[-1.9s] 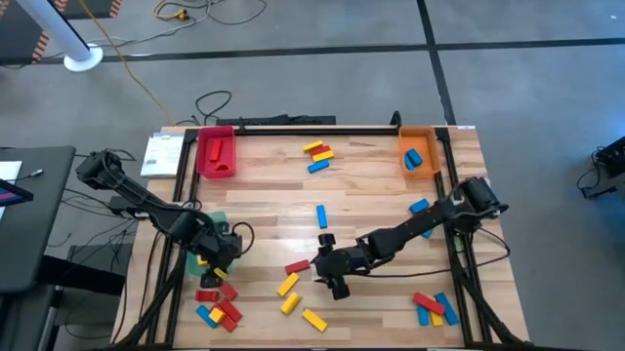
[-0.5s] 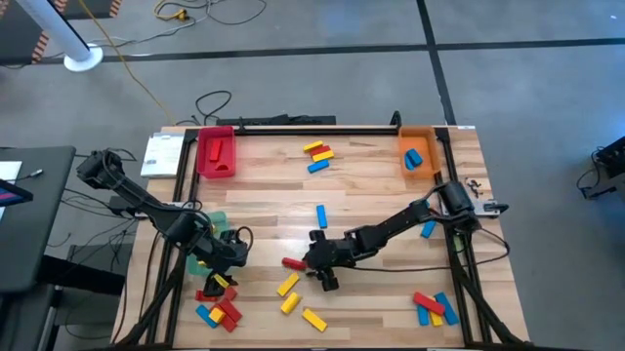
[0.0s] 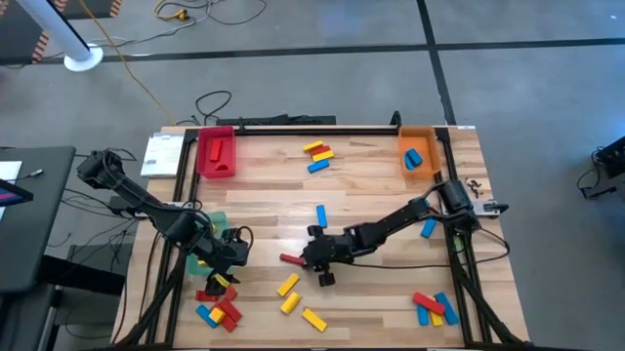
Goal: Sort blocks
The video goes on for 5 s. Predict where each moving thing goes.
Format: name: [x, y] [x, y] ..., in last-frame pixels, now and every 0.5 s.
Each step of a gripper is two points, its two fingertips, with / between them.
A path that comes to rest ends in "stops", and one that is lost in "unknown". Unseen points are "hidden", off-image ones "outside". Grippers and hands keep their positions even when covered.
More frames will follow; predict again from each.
red block: [292, 260] [291, 260] [289, 257] [287, 253] [287, 253] [286, 253] [286, 248] [285, 242] [285, 238] [285, 238] [277, 222]
robot's left gripper: [244, 264]/[240, 282] [245, 263]/[241, 280] [248, 263]/[244, 281] [254, 262]/[250, 279] [262, 256]/[259, 273] [265, 251]/[262, 268] [270, 241]/[269, 258] [283, 231]/[283, 246] [281, 234]/[281, 245] [281, 237]/[280, 240] [275, 223]/[275, 226]
robot's right gripper: [302, 268]/[300, 259] [302, 270]/[300, 258] [297, 261]/[297, 248] [295, 257]/[294, 248] [294, 255]/[294, 245] [294, 252]/[294, 249] [290, 245]/[289, 243] [294, 240]/[294, 237] [295, 239]/[294, 236] [295, 239]/[295, 236] [300, 237]/[300, 224]

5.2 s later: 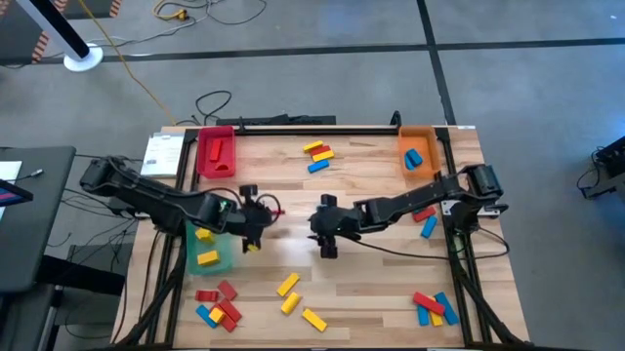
red block: [272, 213] [250, 187] [228, 161] [223, 159] [223, 162] [223, 163] hidden [223, 163] stops
robot's left gripper: [268, 208]/[268, 211] [237, 162]/[238, 165] [210, 145]/[212, 148] [210, 150]/[213, 152] [212, 147]/[219, 154] [229, 144]/[236, 153] [245, 163]/[249, 173] [256, 184]/[259, 196] [265, 203]/[266, 215] [261, 243]/[257, 256] [256, 258]/[251, 271]
robot's right gripper: [310, 237]/[310, 221] [320, 247]/[320, 233] [334, 264]/[334, 250] [339, 275]/[339, 261] [339, 275]/[339, 262] [331, 271]/[331, 257] [324, 246]/[328, 234] [321, 233]/[329, 219] [321, 227]/[329, 214] [323, 235]/[330, 220] [321, 236]/[328, 221]

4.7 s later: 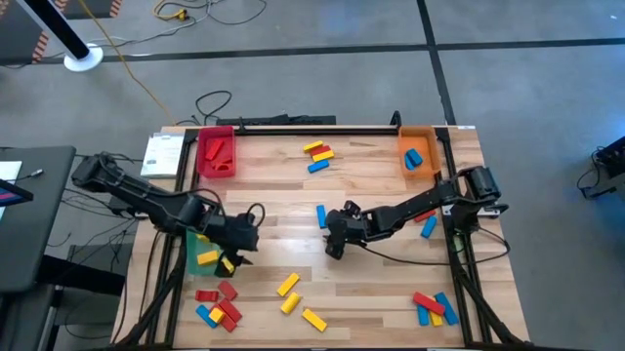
blue block: [321, 216] [321, 216] [321, 216] [321, 216] [321, 216] [333, 205] [363, 176] hidden hidden hidden [413, 160]
robot's left gripper: [256, 253]/[251, 265] [261, 257]/[256, 270] [265, 247]/[262, 260] [268, 246]/[265, 259] [267, 246]/[264, 259] [270, 247]/[267, 260] [273, 248]/[270, 261] [276, 248]/[272, 261] [276, 249]/[272, 263] [280, 253]/[275, 267] [280, 259]/[275, 273]
robot's right gripper: [323, 237]/[330, 222] [320, 229]/[328, 216] [318, 222]/[326, 209] [317, 224]/[326, 212] [321, 220]/[323, 216] [327, 214]/[329, 210] [367, 181]/[370, 177] [400, 164]/[404, 161] [416, 159]/[420, 156] [421, 159]/[425, 156] [420, 167]/[424, 165]

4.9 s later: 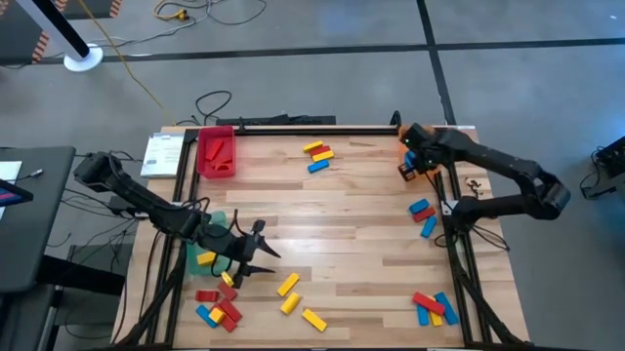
robot's left gripper: [280, 258]/[276, 272] [280, 261]/[275, 275] [279, 264]/[273, 277] [279, 264]/[274, 277] [279, 264]/[273, 277] [270, 275]/[263, 288] [241, 290]/[234, 302] [230, 277]/[223, 288] [231, 287]/[221, 301] [232, 283]/[225, 292] [251, 275]/[247, 282]
robot's right gripper: [420, 166]/[424, 164] [418, 169]/[424, 166] [414, 169]/[425, 163] [411, 160]/[424, 154] [402, 163]/[414, 155] [385, 186]/[393, 174] [372, 214]/[376, 199] [362, 229]/[365, 214] [358, 231]/[361, 215] [356, 231]/[358, 215] [354, 240]/[354, 224]

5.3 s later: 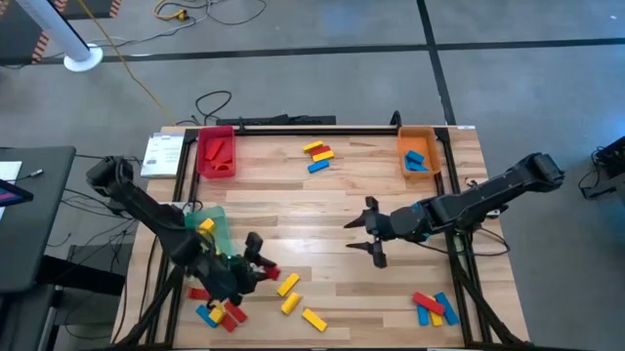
red block: [271, 272] [277, 271] [282, 270] [288, 268] [289, 261] [291, 255] hidden [226, 148] stops
robot's left gripper: [279, 265]/[276, 273] [294, 267]/[288, 276] [293, 264]/[287, 271] [292, 266]/[285, 274] [297, 269]/[292, 276] [287, 237]/[283, 245] [235, 161]/[238, 169] [215, 146]/[220, 151] [218, 150]/[224, 157] [218, 146]/[224, 153] [227, 156]/[232, 165]
robot's right gripper: [344, 247]/[343, 229] [322, 274]/[317, 255] [303, 285]/[298, 269] [299, 279]/[294, 263] [298, 277]/[293, 262] [307, 273]/[302, 257] [321, 273]/[316, 258] [332, 284]/[327, 269] [342, 291]/[337, 276] [345, 292]/[341, 276] [352, 290]/[348, 274]

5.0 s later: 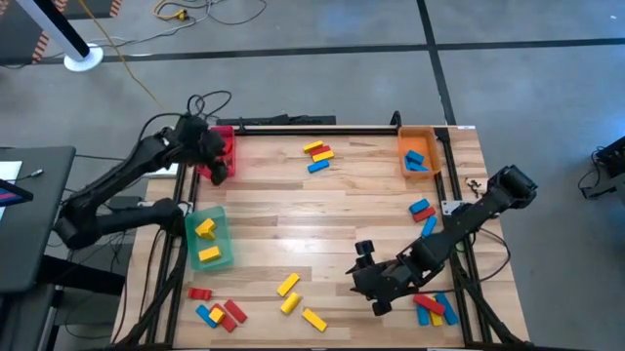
red block: [429, 303] [429, 303] hidden hidden [429, 303] [427, 303] [419, 294] [410, 281] [408, 278] [406, 273] [404, 271]
yellow block: [435, 312] [435, 312] hidden hidden [435, 312] [433, 311] [423, 304] [412, 299] [407, 298] stops
robot's left gripper: [227, 156]/[232, 165] [238, 186]/[240, 196] [262, 218]/[260, 230] [278, 242]/[274, 253] [283, 246]/[278, 257] [285, 246]/[280, 258] stops
robot's right gripper: [352, 290]/[348, 274] [383, 291]/[382, 276] [414, 318]/[415, 303] [435, 336]/[438, 323] [437, 340]/[445, 330] [432, 328]/[443, 318] [423, 319]/[432, 309] [423, 313]/[430, 305] [415, 314]/[421, 303] [405, 304]/[412, 293] [404, 297]/[407, 292]

